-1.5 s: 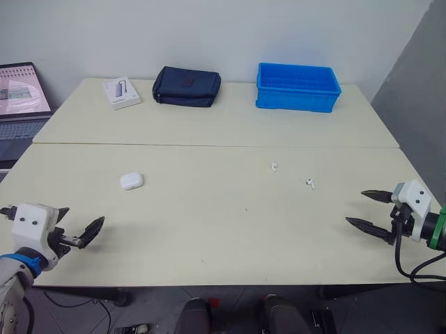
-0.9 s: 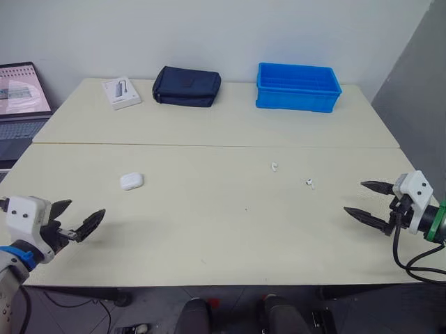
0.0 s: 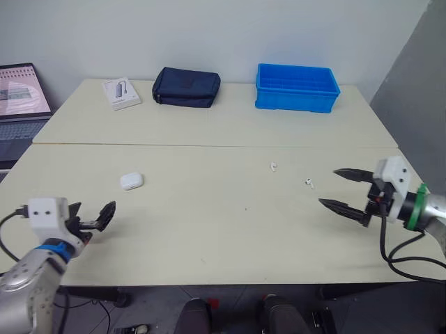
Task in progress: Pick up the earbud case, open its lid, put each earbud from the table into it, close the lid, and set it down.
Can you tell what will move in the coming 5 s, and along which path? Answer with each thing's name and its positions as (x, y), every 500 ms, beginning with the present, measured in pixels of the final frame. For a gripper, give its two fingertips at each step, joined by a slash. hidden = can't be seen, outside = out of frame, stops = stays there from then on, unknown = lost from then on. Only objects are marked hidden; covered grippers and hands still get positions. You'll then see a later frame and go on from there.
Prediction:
white earbud case: (132, 181) (134, 180) (136, 179) (142, 183) (178, 205) (233, 209) (246, 209) (248, 209) (248, 208) (251, 212) (256, 218)
left gripper: (81, 202)/(115, 201) (99, 192)/(131, 190) (117, 181)/(146, 180) (132, 181)/(155, 181) (169, 199)/(191, 208) (231, 196)/(242, 221) (247, 194)/(252, 224) (249, 194)/(252, 225) (248, 189)/(254, 224) (249, 191)/(255, 226) (250, 198)/(256, 230)
right gripper: (333, 171)/(318, 199) (314, 165)/(301, 194) (294, 158)/(283, 189) (289, 157)/(278, 188) (304, 166)/(291, 193) (288, 199)/(275, 221) (259, 207)/(245, 219) (251, 208)/(239, 218) (251, 209)/(243, 218) (254, 211)/(249, 221) (260, 213)/(257, 226)

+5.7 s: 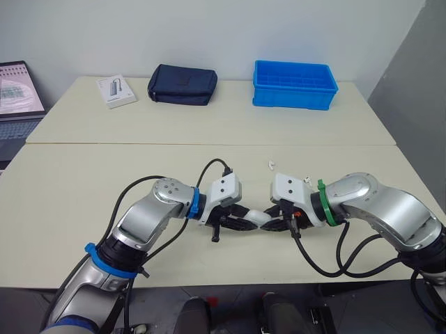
white earbud case: (258, 219) (252, 208) (248, 200) (248, 208) (247, 211) (248, 211) (244, 206) (223, 182) (209, 176) stops
left gripper: (253, 212)/(258, 227) (249, 203)/(254, 215) (246, 197)/(251, 208) (246, 205)/(251, 216) (245, 207)/(251, 219) (246, 208)/(251, 220) (241, 207)/(247, 218) (221, 185)/(229, 191) (208, 180)/(217, 185) stops
right gripper: (262, 213)/(260, 228) (257, 197)/(256, 221) (253, 184)/(252, 216) (250, 181)/(249, 213) (252, 180)/(251, 211) (250, 185)/(250, 217) (251, 177)/(249, 208) (292, 177)/(284, 206) (352, 208)/(336, 233) (339, 201)/(323, 221) (310, 184)/(296, 198)

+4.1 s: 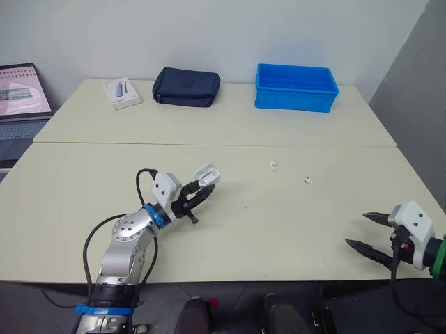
white earbud case: (207, 176) (207, 176) (207, 177) (207, 177) (209, 180) (211, 183) (211, 182) (213, 185) stops
white earbud: (274, 166) hidden hidden hidden hidden (323, 249) (324, 249) (325, 250) (325, 250) (325, 250) hidden
left gripper: (207, 180)/(215, 184) (207, 180)/(215, 185) (207, 180)/(215, 185) (207, 180)/(215, 185) (209, 184)/(217, 189) (210, 186)/(219, 192) (210, 186)/(218, 191) (212, 189)/(220, 194) stops
right gripper: (362, 214)/(345, 239) (333, 197)/(318, 216) (304, 180)/(291, 193) (275, 164)/(263, 170) (295, 210)/(293, 218) (312, 247)/(316, 256) (310, 237)/(318, 255) (315, 229)/(322, 253) (321, 233)/(325, 255) (323, 241)/(326, 258) (308, 234)/(309, 243)

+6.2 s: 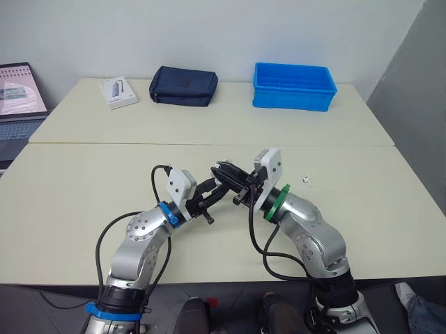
white earbud case: (223, 173) (223, 173) (223, 174) (224, 174) (220, 174) (217, 175) (222, 175) (221, 175) (221, 179) (222, 185) (222, 185)
white earbud: (217, 168) (219, 173) (220, 175) (221, 178) (217, 178) (214, 180) (219, 179) (219, 179) (218, 183) (219, 189) (219, 189)
white earbud: (309, 183) (309, 183) (309, 183) (309, 183) (309, 183) (309, 183) (309, 183) (309, 184) (313, 199) (331, 246) (337, 248)
left gripper: (222, 177)/(231, 184) (222, 178)/(231, 185) (222, 179)/(231, 185) (222, 179)/(231, 184) (219, 177)/(228, 183) (216, 179)/(225, 184) (220, 178)/(229, 183) (220, 179)/(229, 184) (220, 182)/(229, 187) (220, 189)/(229, 194) (220, 189)/(229, 194)
right gripper: (217, 162)/(211, 168) (219, 168)/(213, 175) (225, 164)/(211, 177) (231, 160)/(209, 178) (294, 168)/(275, 195) (374, 200)/(352, 224) (331, 169)/(308, 184) (316, 176)/(298, 184) (312, 196)/(307, 201) (324, 242)/(326, 251) (331, 245)/(335, 256)

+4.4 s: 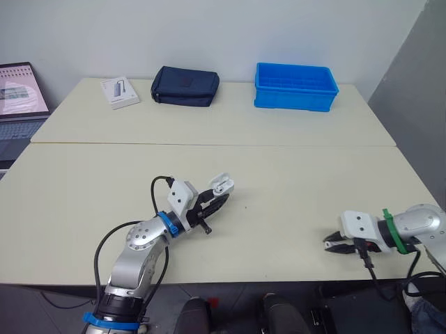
white earbud case: (222, 185) (222, 185) (222, 185) (226, 186) (225, 187) (228, 183) (230, 179) (232, 177) (233, 178) (252, 199) (262, 214)
white earbud: (219, 189) (219, 189) (220, 189) (223, 191) (222, 191) (224, 188) (227, 184) (229, 182) (230, 182) (247, 201) (255, 216)
white earbud: (330, 245) (337, 248) (338, 248) (338, 248) hidden (243, 176) (239, 173) (237, 173) (238, 176) (258, 200) (268, 216)
left gripper: (220, 189)/(229, 194) (220, 189)/(229, 194) (221, 189)/(230, 194) (224, 190)/(233, 196) (224, 190)/(233, 196) (226, 187)/(235, 193) (229, 182)/(238, 188) (231, 181)/(241, 187) (231, 181)/(241, 188) (249, 201)/(257, 212) (258, 215)/(264, 229)
right gripper: (323, 241)/(325, 250) (330, 246)/(333, 255) (334, 241)/(341, 261) (334, 237)/(337, 254) (330, 240)/(332, 249) (267, 190)/(265, 200) (237, 167)/(233, 176) (236, 167)/(232, 175) (241, 166)/(232, 186) (276, 165)/(272, 179) (270, 195)/(269, 200)

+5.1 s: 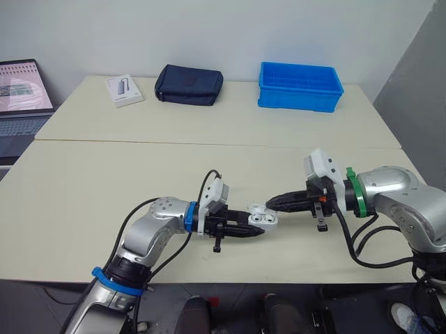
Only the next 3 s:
white earbud case: (263, 217) (263, 217) (262, 223) (263, 221) (257, 216) (251, 210) (245, 205)
left gripper: (259, 218)/(265, 232) (259, 217)/(265, 231) (257, 220)/(264, 233) (259, 218)/(266, 230) (244, 212)/(251, 227) (229, 206)/(237, 223) (214, 200)/(222, 220)
right gripper: (266, 202)/(266, 206) (263, 189)/(262, 192) (256, 207)/(256, 211) (260, 208)/(259, 212) (269, 206)/(267, 213) (277, 203)/(275, 215) (286, 201)/(283, 216)

